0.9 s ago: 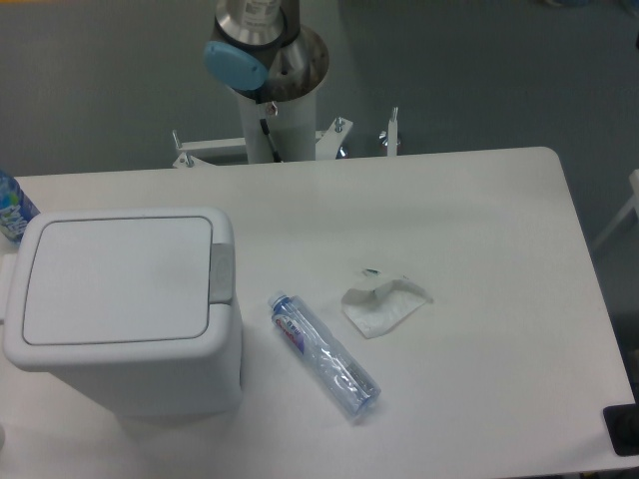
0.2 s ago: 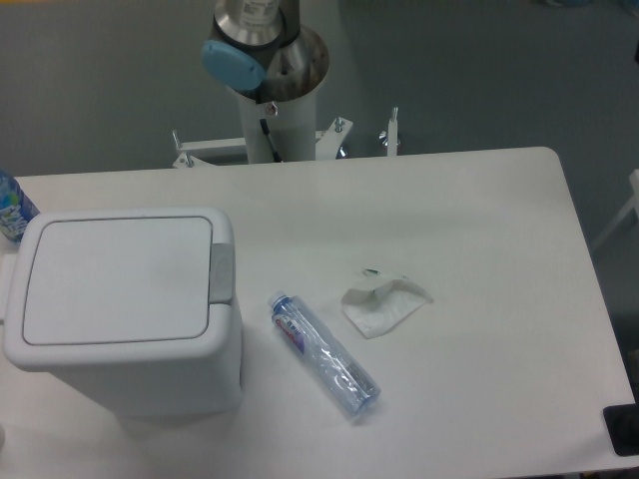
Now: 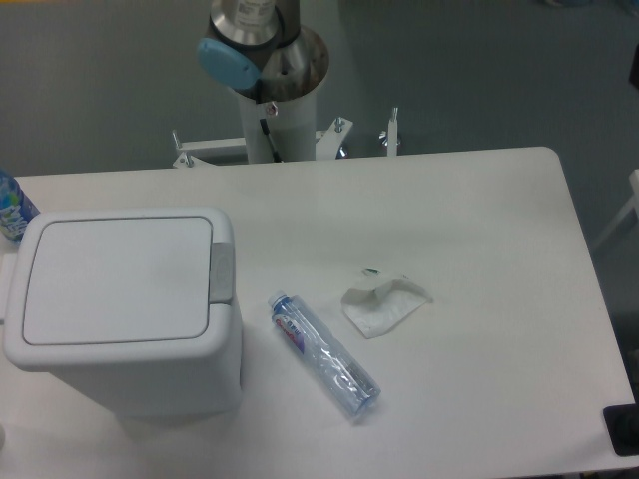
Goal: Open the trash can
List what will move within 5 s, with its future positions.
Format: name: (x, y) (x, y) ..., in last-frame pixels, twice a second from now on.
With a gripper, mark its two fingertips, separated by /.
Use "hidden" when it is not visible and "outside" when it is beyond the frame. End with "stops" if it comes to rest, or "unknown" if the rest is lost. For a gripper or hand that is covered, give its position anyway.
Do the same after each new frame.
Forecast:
gripper: outside outside/(620, 167) (630, 182)/(580, 214) (584, 200)/(536, 231) (512, 235)/(458, 266) (412, 255)/(355, 283) (329, 254)/(265, 275) (305, 256)/(239, 274) (301, 259)/(237, 277) (299, 259)/(235, 278) (295, 259)/(230, 277)

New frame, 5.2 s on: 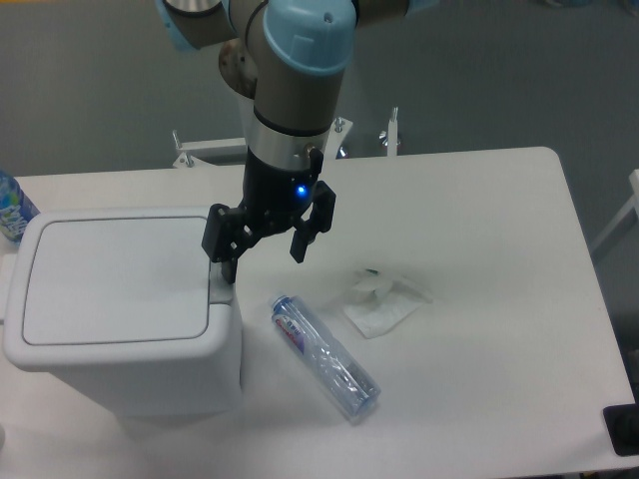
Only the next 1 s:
white trash can lid: (118, 280) (115, 273) (39, 254)

